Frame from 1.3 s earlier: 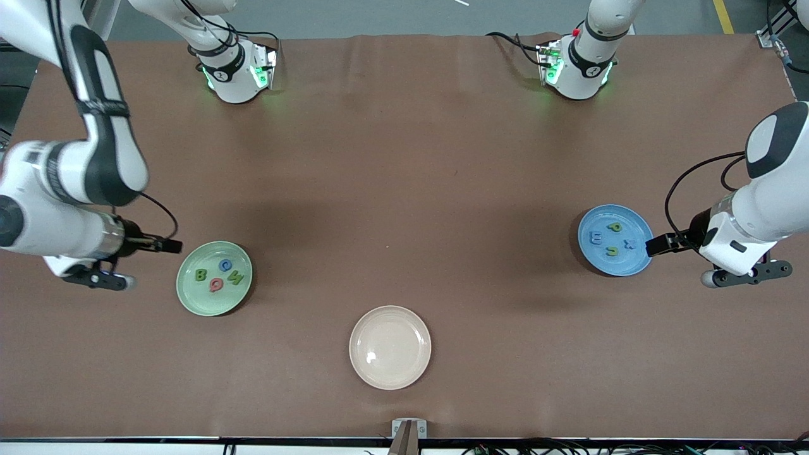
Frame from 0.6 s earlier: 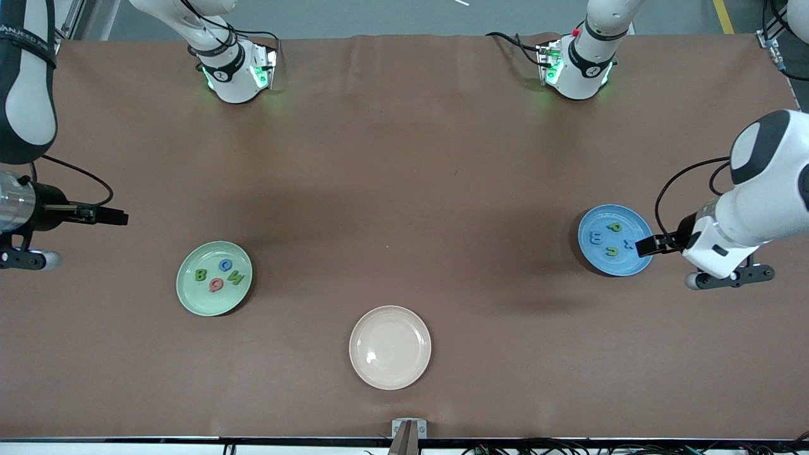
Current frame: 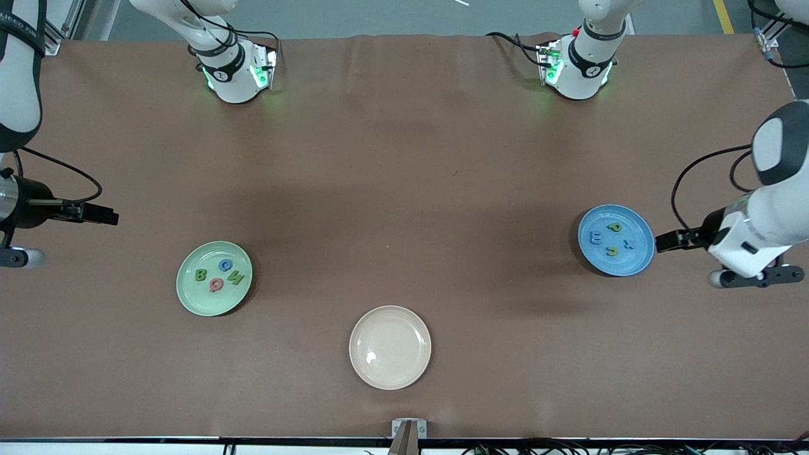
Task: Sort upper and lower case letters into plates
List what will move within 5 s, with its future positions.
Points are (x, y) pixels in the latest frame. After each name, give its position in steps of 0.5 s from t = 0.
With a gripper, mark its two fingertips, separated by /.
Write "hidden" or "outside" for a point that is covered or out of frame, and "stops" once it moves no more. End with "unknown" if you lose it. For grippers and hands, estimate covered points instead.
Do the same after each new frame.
robot's left gripper: (661, 248)/(704, 244) (661, 240)/(706, 237) (675, 232)/(721, 228) (678, 217)/(725, 214) (683, 210)/(729, 206) (696, 204)/(744, 200) (703, 196)/(752, 193) (706, 184)/(756, 181) (702, 183)/(753, 181) (711, 169)/(764, 166) (708, 169)/(761, 167)
robot's right gripper: (71, 215)/(116, 219) (66, 209)/(113, 212) (67, 187)/(114, 190) (73, 177)/(121, 179) (58, 167)/(106, 170) (58, 162)/(106, 165) (61, 162)/(109, 164) (56, 158)/(105, 160) (55, 160)/(104, 162) (62, 161)/(111, 161) (65, 159)/(114, 160)

